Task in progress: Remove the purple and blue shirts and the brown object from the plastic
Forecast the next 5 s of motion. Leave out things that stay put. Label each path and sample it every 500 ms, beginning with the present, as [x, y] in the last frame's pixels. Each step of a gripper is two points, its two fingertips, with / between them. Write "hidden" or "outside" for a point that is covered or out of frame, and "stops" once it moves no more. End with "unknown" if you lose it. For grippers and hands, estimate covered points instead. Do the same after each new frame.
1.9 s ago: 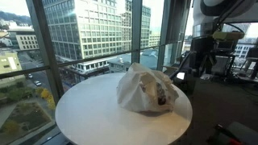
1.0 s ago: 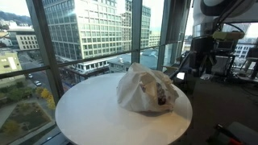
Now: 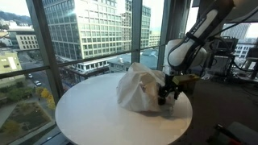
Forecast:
white plastic bag with red print: [146, 89] [144, 89] [144, 89] [144, 89] [145, 89] [145, 88] [142, 85] [142, 86] [145, 89] [147, 89] [147, 89]
purple patterned shirt: [158, 93] [158, 94] [158, 95] [158, 97] [158, 96] [158, 89] [162, 72] [171, 68] [185, 72] [193, 65] [184, 70]
dark blue shirt: [160, 100] [160, 100] [160, 100] [160, 101] [160, 100] [159, 96] [163, 77] [173, 72] [187, 74] [192, 66] [184, 72]
gripper: [176, 100]/[165, 103] [165, 90]/[154, 92] [161, 93]/[150, 94] [160, 97]/[154, 98] [160, 98]/[158, 98] [162, 89]/[159, 89] [166, 67]/[164, 67] [189, 65]/[187, 65] [205, 64]/[201, 65] [210, 53]/[207, 53] [198, 57]/[195, 58]

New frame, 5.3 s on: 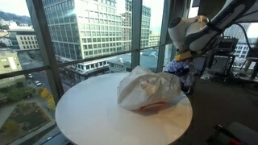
white plastic bag with red print: [148, 89] [148, 89] [147, 89] [147, 89] [147, 89] [147, 89] [147, 89] [147, 89] [146, 91] [145, 94] [144, 94]
purple patterned shirt: [180, 72] [168, 78] [164, 79] [161, 80] [158, 81] stops
gripper: [191, 62]/[188, 63] [177, 72]/[175, 73] [168, 74]/[166, 74] [163, 85]/[160, 84] [164, 79]/[155, 79] [173, 71]/[161, 73] [179, 69]/[166, 73] [179, 70]/[166, 74] [180, 84]/[166, 87] [169, 104]/[155, 104] [158, 104]/[145, 104]

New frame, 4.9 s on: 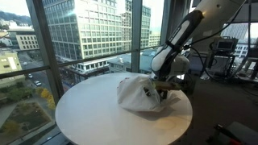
gripper: [159, 105]/[146, 104] [162, 102]/[150, 104] [162, 91]/[150, 91] [154, 85]/[143, 84] [151, 85]/[140, 84] [153, 89]/[141, 88] [159, 94]/[147, 93] [155, 101]/[143, 98] [157, 105]/[144, 102] [157, 101]/[146, 99] [158, 91]/[146, 90]

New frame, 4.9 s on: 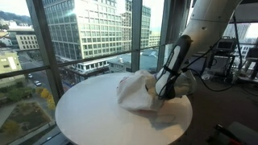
white plastic bag with red print: [141, 91] [142, 89] [144, 87] [146, 87] stops
gripper: [158, 93]/[146, 92] [162, 78]/[151, 77] [167, 64]/[156, 63] [169, 57]/[157, 55] [170, 57]/[158, 55] [174, 47]/[160, 47] [165, 54]/[152, 53] [166, 76]/[155, 72] [170, 86]/[158, 84] [170, 82]/[157, 80] [164, 78]/[152, 73]

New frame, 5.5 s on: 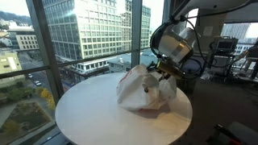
white plastic bag with red print: [146, 88] [146, 88] [146, 88] [145, 89] [145, 89] [144, 89] [144, 89] [143, 89] [142, 89] [142, 87] [140, 83]
gripper: [159, 80]/[148, 75] [157, 91]/[146, 84] [156, 96]/[145, 90] [154, 97]/[143, 92] [150, 95]/[140, 93] [152, 92]/[142, 91] [151, 91]/[141, 91] [147, 92]/[138, 92] [144, 94]/[138, 94] [144, 91]/[140, 92] [144, 83]/[141, 84]

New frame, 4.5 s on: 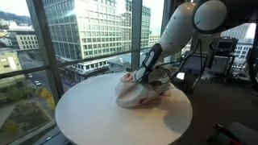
white plastic bag with red print: [142, 87] [140, 83] [141, 83] stops
brown cylindrical object with strap: hidden hidden hidden hidden [151, 61] [149, 54] [136, 68] [120, 92] [125, 104] [129, 116] [132, 124]
gripper: [144, 91]/[140, 91] [144, 83]/[141, 84] [150, 81]/[146, 81] [150, 71]/[147, 71] [152, 61]/[148, 61] [150, 53]/[146, 53] [136, 65]/[132, 65] [121, 92]/[117, 92] [130, 109]/[127, 110] [133, 118]/[129, 120] [134, 111]/[126, 116]

